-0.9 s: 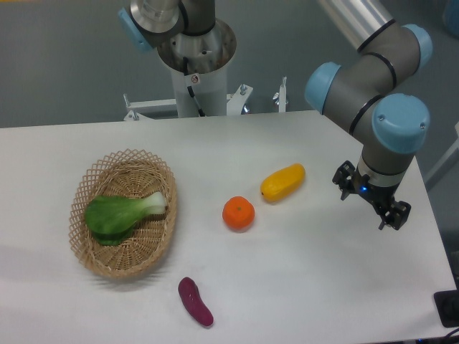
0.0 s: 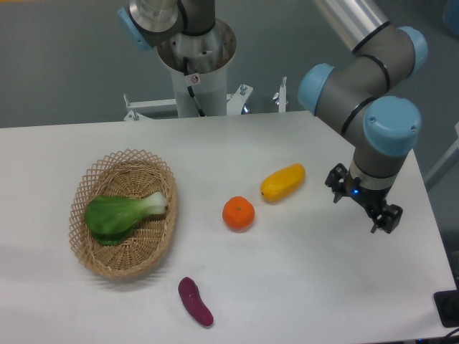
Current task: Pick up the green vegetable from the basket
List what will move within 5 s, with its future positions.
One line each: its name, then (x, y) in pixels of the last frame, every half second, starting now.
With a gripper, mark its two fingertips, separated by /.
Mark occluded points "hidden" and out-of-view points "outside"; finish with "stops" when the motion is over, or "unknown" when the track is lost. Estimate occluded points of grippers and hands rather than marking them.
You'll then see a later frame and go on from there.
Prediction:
green bok choy: (122, 216) (122, 216) (122, 216) (122, 216) (122, 217) (120, 219) (119, 221) (135, 229) (159, 239) (212, 246) (288, 245)
gripper: (374, 228)/(340, 201) (331, 235)/(298, 208) (236, 236)/(209, 207) (172, 228)/(151, 197) (150, 223)/(134, 192) (151, 225)/(134, 195) (146, 219)/(140, 208) (139, 219)/(134, 211) (161, 228)/(154, 220) (235, 238)/(225, 231) (319, 227)/(309, 220)

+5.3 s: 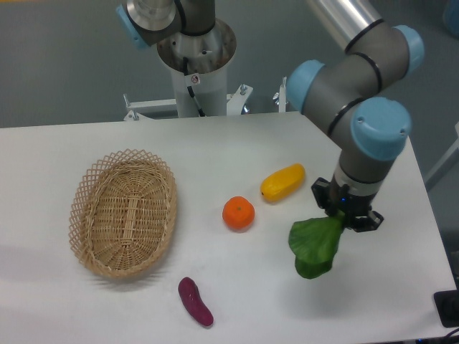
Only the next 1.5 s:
green bok choy: (321, 242) (324, 241) (328, 241) (332, 240)

